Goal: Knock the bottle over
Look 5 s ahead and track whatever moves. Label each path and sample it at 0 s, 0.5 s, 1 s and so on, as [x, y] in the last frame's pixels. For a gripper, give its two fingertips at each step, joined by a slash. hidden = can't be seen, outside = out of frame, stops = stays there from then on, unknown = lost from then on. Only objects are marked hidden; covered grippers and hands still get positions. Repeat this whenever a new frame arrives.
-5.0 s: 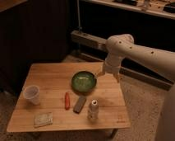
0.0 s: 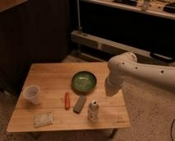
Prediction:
robot's right gripper: [107, 94]/[109, 94] [104, 95]/[106, 95] [102, 96]/[104, 96] [100, 96]/[103, 95] [99, 95]/[102, 95] [99, 95]/[101, 94] [99, 94]/[101, 93] [99, 93]/[101, 93] [98, 92]/[101, 92] [98, 91]/[100, 91] [100, 92]/[102, 92]

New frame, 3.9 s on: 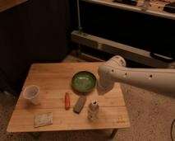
robot's right gripper: [98, 92]/[101, 92] [98, 91]/[100, 91] [99, 92]/[101, 91] [102, 94]/[104, 93] [104, 97]/[106, 96] [108, 101]/[110, 100] [105, 111]/[107, 110] [103, 121]/[105, 120] [103, 122]/[104, 120] [100, 119]/[101, 117] [98, 116]/[99, 115]

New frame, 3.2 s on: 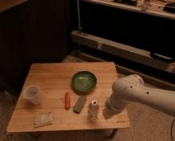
white bottle: [93, 111] [93, 111] [93, 111] [93, 111] [93, 111] [93, 111] [93, 110] [93, 110] [92, 109] [91, 108] [91, 107]
robot's right gripper: [105, 115]/[107, 114] [103, 122]/[105, 120] [101, 121]/[103, 120] [100, 119]/[101, 117] [98, 115]/[99, 114] [96, 114]/[98, 112] [96, 113]/[98, 112] [96, 112]/[98, 110] [96, 111]/[97, 109] [95, 109]/[96, 108] [94, 107]/[95, 106]

